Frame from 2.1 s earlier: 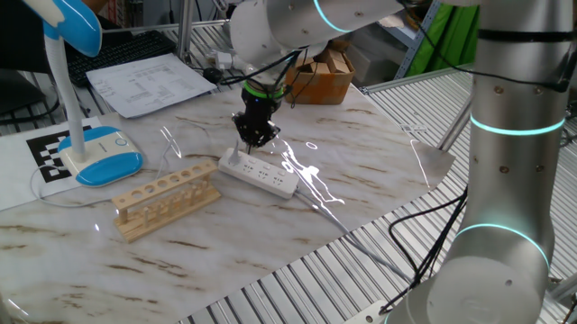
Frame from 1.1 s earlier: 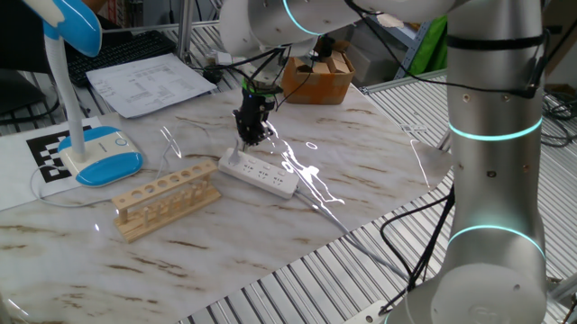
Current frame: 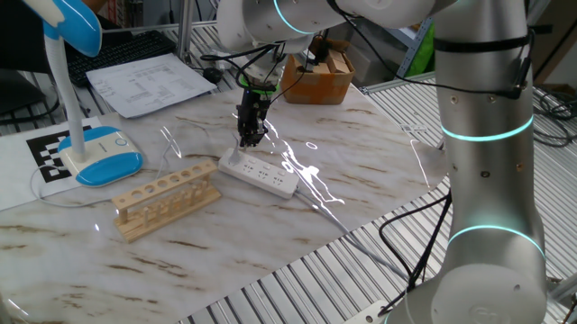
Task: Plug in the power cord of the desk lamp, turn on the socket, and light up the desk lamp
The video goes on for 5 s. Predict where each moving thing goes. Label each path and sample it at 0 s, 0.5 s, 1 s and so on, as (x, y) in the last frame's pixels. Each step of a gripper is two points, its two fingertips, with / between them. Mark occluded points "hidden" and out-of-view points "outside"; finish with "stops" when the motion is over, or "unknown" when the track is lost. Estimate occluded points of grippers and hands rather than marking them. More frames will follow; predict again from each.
gripper: (245, 145)/(247, 149) (244, 145)/(246, 150) (243, 146)/(245, 150) (245, 145)/(247, 148) (247, 146)/(247, 146) (252, 150)/(252, 150) (250, 158)/(250, 158) (237, 175)/(237, 175) stops

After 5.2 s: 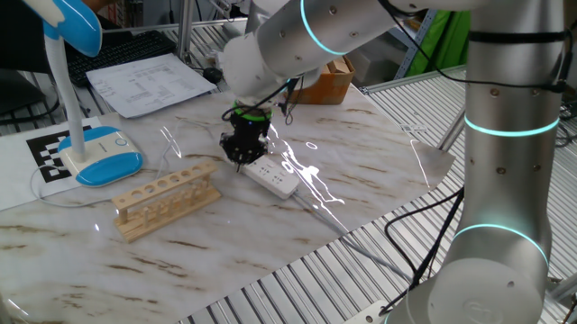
gripper: (238, 170)/(238, 170) (247, 162)/(247, 162) (249, 161)/(249, 161) (252, 157)/(252, 157) (255, 153)/(255, 153) (258, 148)/(258, 148) (262, 143)/(263, 143) (258, 140)/(270, 135) (254, 135)/(275, 127) (254, 133)/(277, 126) (256, 130)/(277, 121)

